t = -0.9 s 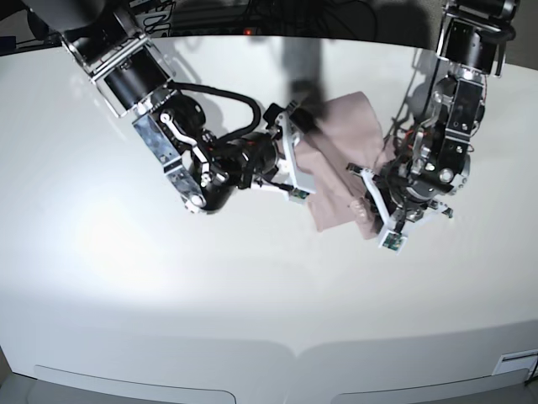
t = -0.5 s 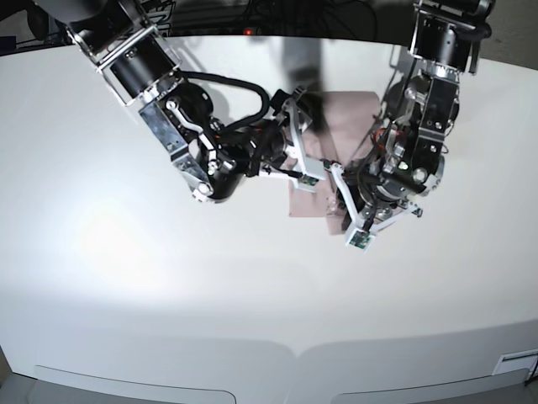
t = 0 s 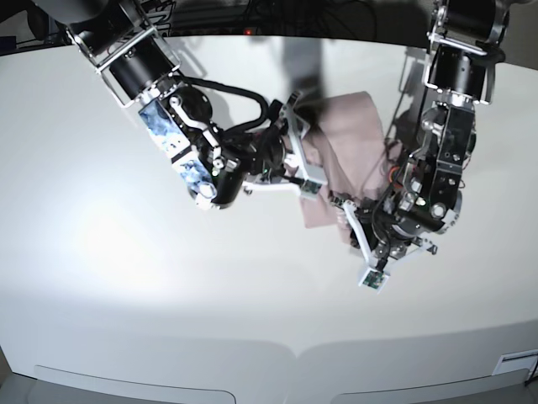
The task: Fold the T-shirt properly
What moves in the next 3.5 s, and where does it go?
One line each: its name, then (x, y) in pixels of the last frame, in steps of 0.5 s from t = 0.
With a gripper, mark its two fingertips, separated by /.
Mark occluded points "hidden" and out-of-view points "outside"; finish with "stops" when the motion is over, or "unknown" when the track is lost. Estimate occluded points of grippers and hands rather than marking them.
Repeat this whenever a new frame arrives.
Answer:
pink T-shirt: (344, 162) (352, 171) stops
robot's left gripper: (360, 243)/(351, 237) (417, 286)/(408, 282) (465, 210)/(456, 206) (485, 74)/(477, 70) outside outside outside outside
robot's right gripper: (310, 129)/(301, 150) (276, 237)/(259, 256) (147, 234)/(126, 246) (100, 80)/(76, 93) outside outside (195, 2)/(180, 3) (199, 16)/(184, 17)

